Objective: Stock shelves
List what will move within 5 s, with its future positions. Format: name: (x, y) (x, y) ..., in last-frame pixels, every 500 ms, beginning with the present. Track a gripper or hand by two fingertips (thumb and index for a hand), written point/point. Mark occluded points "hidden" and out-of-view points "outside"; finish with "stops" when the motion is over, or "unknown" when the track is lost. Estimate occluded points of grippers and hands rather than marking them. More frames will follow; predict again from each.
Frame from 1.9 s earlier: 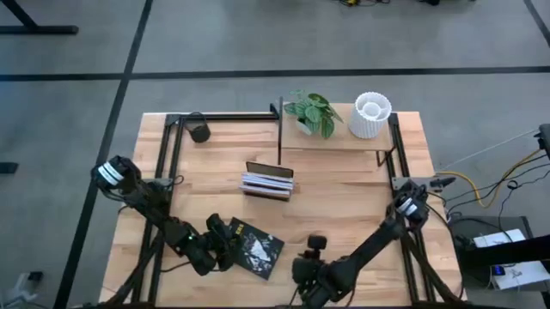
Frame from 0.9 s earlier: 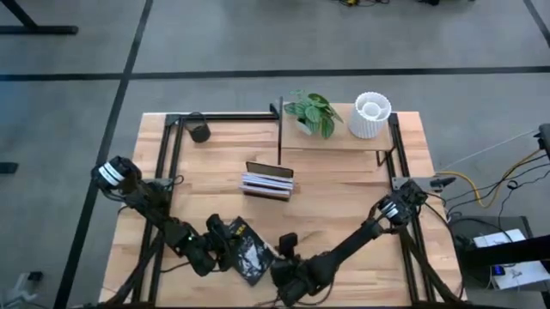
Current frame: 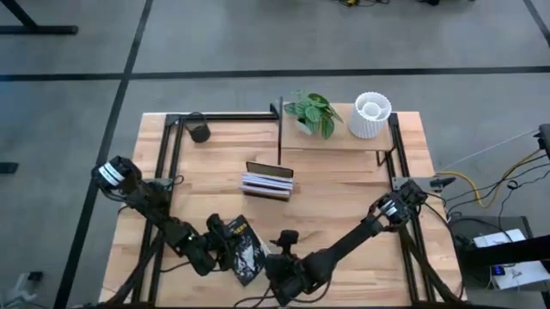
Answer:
black paperback book: (242, 251) (242, 251) (241, 248) (239, 244) (238, 242) (237, 241) (237, 242) (240, 242) (243, 239) (249, 239) (269, 245)
left gripper: (242, 239)/(240, 245) (242, 239)/(241, 245) (244, 239)/(242, 244) (245, 238)/(243, 243) (246, 237)/(244, 242) (246, 237)/(244, 242) (247, 237)/(245, 242) (249, 238)/(247, 243) (250, 237)/(249, 243) stops
right gripper: (264, 257)/(261, 270) (265, 261)/(260, 274) (262, 259)/(258, 271) (259, 257)/(256, 269) (256, 254)/(253, 266) (250, 254)/(248, 264) (245, 258)/(245, 265) (243, 258)/(243, 263) (241, 256)/(242, 261) (245, 257)/(245, 262) (265, 262)/(266, 267)

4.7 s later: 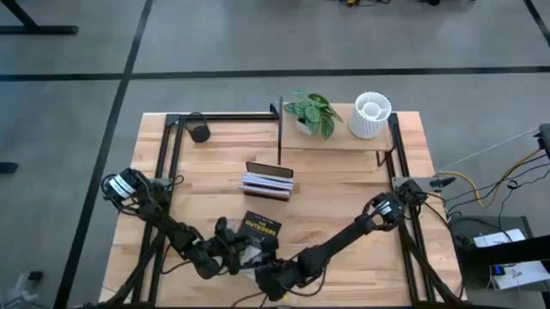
black paperback book: (253, 243) (279, 247) (280, 245) (281, 244) (281, 247) (281, 250) (281, 252) (280, 252) (276, 266) (272, 279) (272, 280)
left gripper: (251, 237)/(253, 242) (251, 237)/(253, 242) (251, 237)/(253, 242) (252, 237)/(253, 242) (252, 237)/(253, 242) (252, 237)/(253, 242) (252, 237)/(253, 242) (252, 237)/(253, 242) (253, 238)/(254, 243) (254, 239)/(255, 244) (256, 252)/(254, 265)
right gripper: (248, 259)/(249, 264) (277, 264)/(277, 270) (280, 253)/(279, 258) (282, 246)/(281, 251) (282, 247)/(281, 252) (282, 248)/(281, 253) (282, 251)/(281, 256) (281, 250)/(280, 255) (277, 262)/(277, 267) (273, 274)/(273, 279) (273, 274)/(273, 279)

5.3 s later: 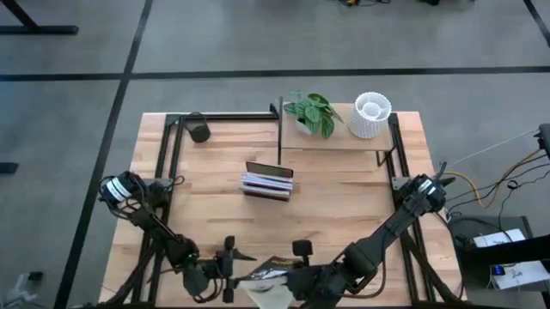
black paperback book: (272, 280) (269, 276) (256, 265) (243, 254) (246, 225) (247, 220) (248, 218) (247, 204) (260, 177) (270, 168) (273, 171)
left gripper: (257, 260)/(253, 278) (260, 264)/(258, 279) (250, 255)/(246, 267) (241, 245)/(235, 256) (240, 217)/(238, 228) (244, 213)/(243, 221) (245, 212)/(244, 219) (237, 193)/(240, 205) (237, 185)/(241, 195) stops
right gripper: (273, 274)/(273, 279) (268, 269)/(268, 274) (261, 259)/(261, 264) (253, 249)/(253, 254) (251, 225)/(251, 230) (250, 221)/(250, 226) (249, 217)/(249, 222) (251, 205)/(250, 210) (257, 176)/(256, 181) (264, 166)/(263, 171) (265, 168)/(264, 173)

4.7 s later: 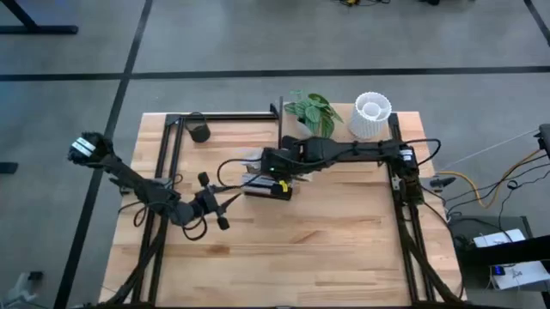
left gripper: (238, 185)/(242, 193) (238, 185)/(241, 193) (238, 185)/(241, 193) (232, 177)/(235, 184) (229, 170)/(232, 174) (233, 172)/(235, 176) (237, 182)/(238, 185) (242, 187)/(244, 191) (246, 188)/(248, 191) (246, 186)/(248, 190) (245, 181)/(247, 185)
right gripper: (266, 164)/(266, 169) (264, 171)/(263, 176) (261, 172)/(260, 177) (257, 169)/(256, 174) (257, 168)/(256, 178) (262, 185)/(262, 199) (279, 213)/(278, 227) (288, 225)/(287, 239) (290, 220)/(289, 235) (292, 210)/(290, 223) (297, 200)/(292, 210)

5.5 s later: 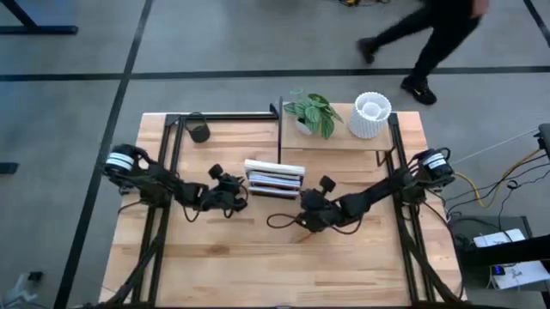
black paperback book: (274, 172) (274, 172) (274, 172) (274, 172) (273, 171) (281, 170) (305, 169) (304, 169) (295, 172) (276, 174) (260, 167)
dark file organizer with papers: (274, 181) (274, 181) (274, 181) (273, 180) (272, 179) (278, 179) (301, 178) (301, 178) (293, 182) (276, 185) (261, 179)
left gripper: (244, 177)/(246, 181) (245, 178)/(247, 181) (245, 178)/(247, 181) (245, 178)/(247, 181) (246, 177)/(247, 180) (247, 177)/(248, 180) (247, 177)/(248, 180) (246, 177)/(248, 180) (244, 176)/(246, 179) (239, 173)/(242, 176) (234, 168)/(236, 173)
right gripper: (302, 191)/(294, 198) (300, 191)/(292, 198) (298, 201)/(293, 208) (295, 191)/(288, 201) (292, 190)/(289, 195) (295, 191)/(292, 195) (312, 192)/(309, 197) (311, 193)/(308, 198) (305, 197)/(302, 202) (292, 199)/(289, 203) (279, 189)/(278, 193)
passerby's hand: (484, 12)/(473, 17) (522, 40)/(508, 42) outside outside outside outside outside outside outside outside outside

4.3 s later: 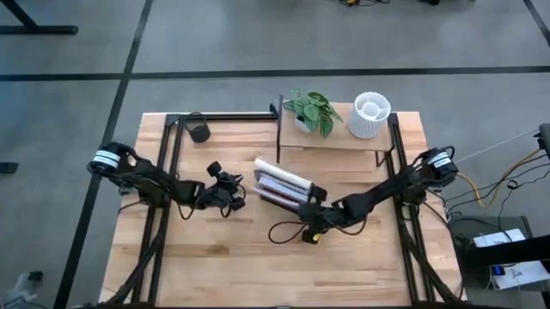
black paperback book: (283, 177) (266, 169) (252, 168) (238, 168) (234, 155) (234, 152) (234, 152) (234, 152) (234, 152) (235, 146) (235, 140)
dark file organizer with papers: (282, 188) (267, 181) (253, 179) (240, 177) (237, 165) (237, 162) (237, 162) (237, 162) (238, 162) (240, 156) (240, 149)
left gripper: (242, 174)/(244, 178) (236, 170)/(239, 174) (226, 173)/(229, 178) (213, 176)/(216, 181) (206, 178)/(209, 182) (216, 182)/(219, 187) (230, 188)/(233, 193) (242, 191)/(245, 196) (247, 183)/(249, 187) (251, 173)/(253, 177) (253, 165)/(255, 169)
right gripper: (297, 203)/(294, 207) (284, 193)/(282, 197) (267, 190)/(265, 194) (253, 188)/(252, 193) (251, 176)/(250, 180) (251, 172)/(250, 178) (250, 171)/(249, 179) (252, 174)/(252, 184) (264, 194)/(264, 208) (274, 211)/(274, 225) (277, 210)/(276, 224)

